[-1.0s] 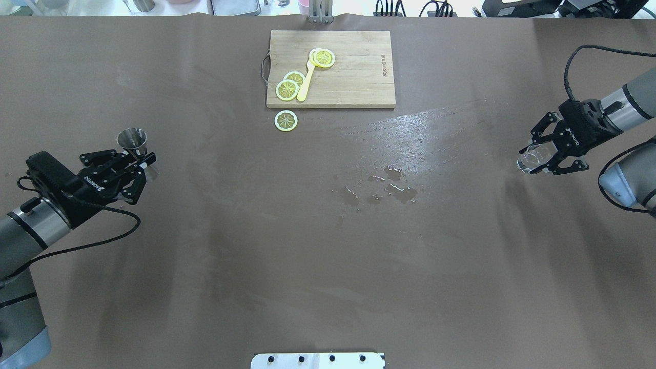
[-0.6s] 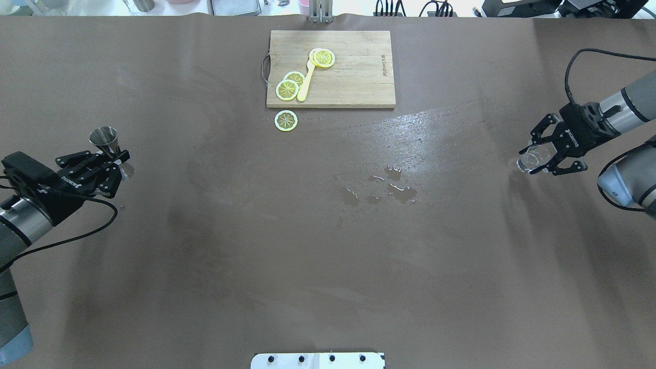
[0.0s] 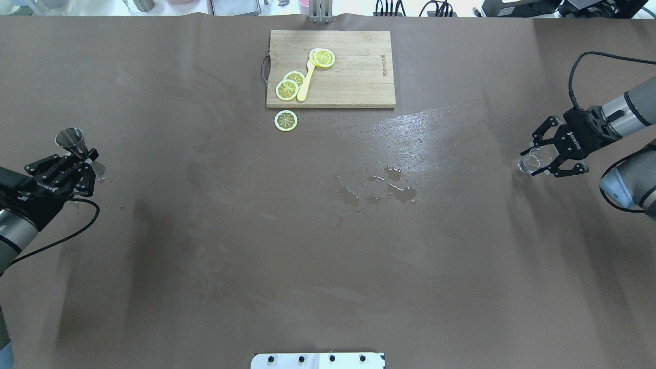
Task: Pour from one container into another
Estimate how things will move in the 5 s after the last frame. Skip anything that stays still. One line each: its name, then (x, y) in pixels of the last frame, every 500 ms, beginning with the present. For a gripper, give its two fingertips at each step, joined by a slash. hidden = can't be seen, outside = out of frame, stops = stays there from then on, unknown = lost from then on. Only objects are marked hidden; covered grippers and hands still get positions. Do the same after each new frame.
steel jigger: (81, 153) (62, 163) (53, 171) (62, 181) (66, 193) stops
robot's left gripper: (88, 148)/(97, 151) (68, 158)/(78, 159) (58, 166)/(67, 166) (66, 177)/(75, 176) (73, 185)/(83, 185) (57, 189)/(93, 188) (40, 189)/(82, 189) (33, 189)/(75, 189) (26, 190)/(69, 191) (68, 206)/(113, 211) (121, 201)/(162, 203)
robot's right gripper: (530, 173)/(521, 155) (533, 175)/(524, 158) (534, 176)/(525, 159) (534, 176)/(525, 159) (536, 179)/(525, 158) (541, 183)/(525, 153) (536, 181)/(519, 148) (513, 158)/(500, 125) (498, 114)/(499, 79) (514, 87)/(531, 59) (566, 73)/(593, 51)

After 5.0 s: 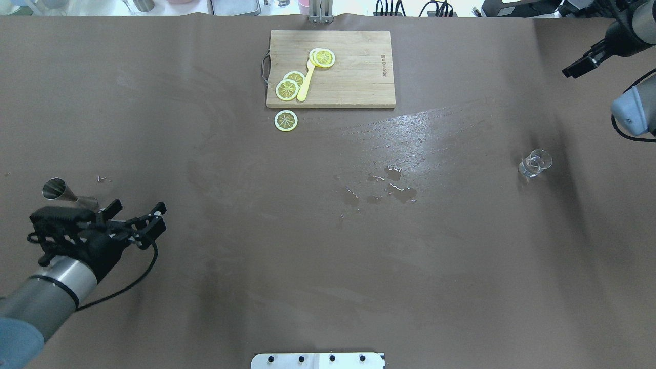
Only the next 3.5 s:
robot's left gripper: (121, 202)/(161, 204) (96, 157)/(133, 151) (18, 142)/(55, 124) outside outside outside outside outside
robot's right gripper: (565, 73)/(592, 51) (613, 89)/(645, 73) outside outside outside outside stops

